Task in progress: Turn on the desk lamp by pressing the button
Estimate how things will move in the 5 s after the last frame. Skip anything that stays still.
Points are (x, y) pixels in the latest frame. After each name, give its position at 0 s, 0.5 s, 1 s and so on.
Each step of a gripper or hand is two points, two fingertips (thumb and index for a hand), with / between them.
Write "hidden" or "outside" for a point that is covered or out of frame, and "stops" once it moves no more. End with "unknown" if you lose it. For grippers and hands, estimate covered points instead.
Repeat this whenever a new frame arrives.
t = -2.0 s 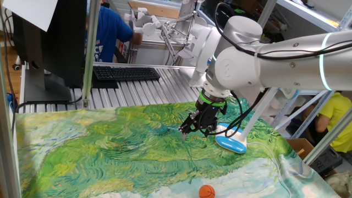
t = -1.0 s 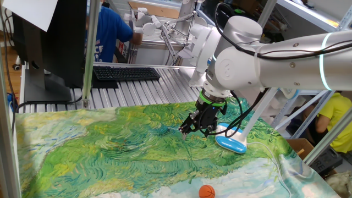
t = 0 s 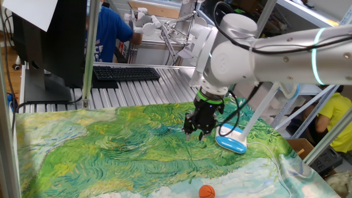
human hand, gloved on the right: (137, 16)/(145, 16) (137, 15)/(145, 15) (138, 14)/(145, 15) (139, 13)/(147, 14) (143, 13)/(151, 14) (147, 13)/(155, 13) (151, 13)/(159, 13) (152, 13)/(160, 13) (153, 14)/(161, 14) (150, 13)/(158, 14) (146, 13)/(154, 13)
gripper: (185, 139)/(199, 140) (190, 140)/(194, 141) (192, 134)/(192, 134) (194, 132)/(194, 132) (200, 127)/(200, 127) (207, 124)/(207, 124) (216, 122)/(216, 122) (216, 121)/(216, 121) (219, 120)/(219, 120) stops

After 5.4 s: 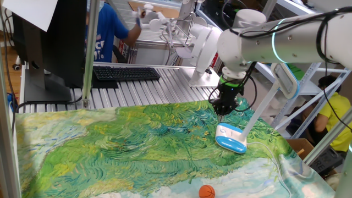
human hand, gloved on the right: (144, 12)/(151, 13) (134, 9)/(142, 10) (132, 9)/(140, 10) (132, 10)/(140, 10) (132, 9)/(139, 10) (132, 9)/(140, 9) (135, 10)/(142, 11) (138, 12)/(145, 13) (138, 14)/(146, 14) (138, 15)/(146, 16) (138, 17)/(146, 18)
gripper: (218, 121)/(218, 121) (219, 121)/(219, 121) (218, 121)/(218, 121) (219, 122)/(219, 122) (218, 120)/(218, 120) (217, 117)/(217, 117) (219, 115)/(219, 115) (221, 114)/(221, 114) (221, 114)/(221, 114) (221, 117)/(221, 117) (221, 119)/(221, 119)

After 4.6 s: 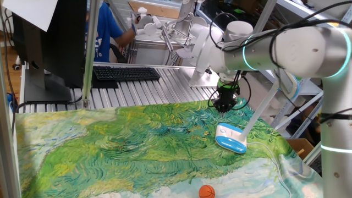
human hand, gloved on the right: (138, 15)/(146, 16) (138, 17)/(146, 18) (139, 19)/(146, 19) (139, 21)/(147, 21) (139, 22)/(147, 23) (139, 23)/(147, 23) (140, 24)/(147, 24) stops
gripper: (221, 117)/(221, 117) (220, 120)/(220, 120) (220, 122)/(220, 122) (221, 124)/(221, 124) (221, 127)/(221, 127) stops

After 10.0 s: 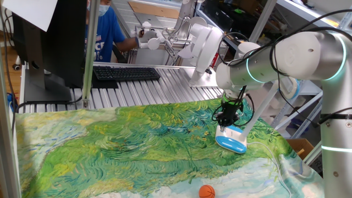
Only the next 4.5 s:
human hand, gloved on the right: (142, 30)/(150, 30) (142, 27)/(150, 28) (140, 24)/(148, 25) (137, 21)/(145, 22) (134, 18)/(142, 19) (133, 16)/(141, 16) (132, 13)/(139, 14) stops
gripper: (221, 130)/(221, 130) (222, 129)/(222, 129) (221, 126)/(221, 126) (219, 124)/(219, 124) (217, 124)/(217, 124) (215, 122)/(215, 122) (214, 119)/(214, 119) (214, 118)/(214, 118) (214, 118)/(214, 118) (219, 116)/(219, 116)

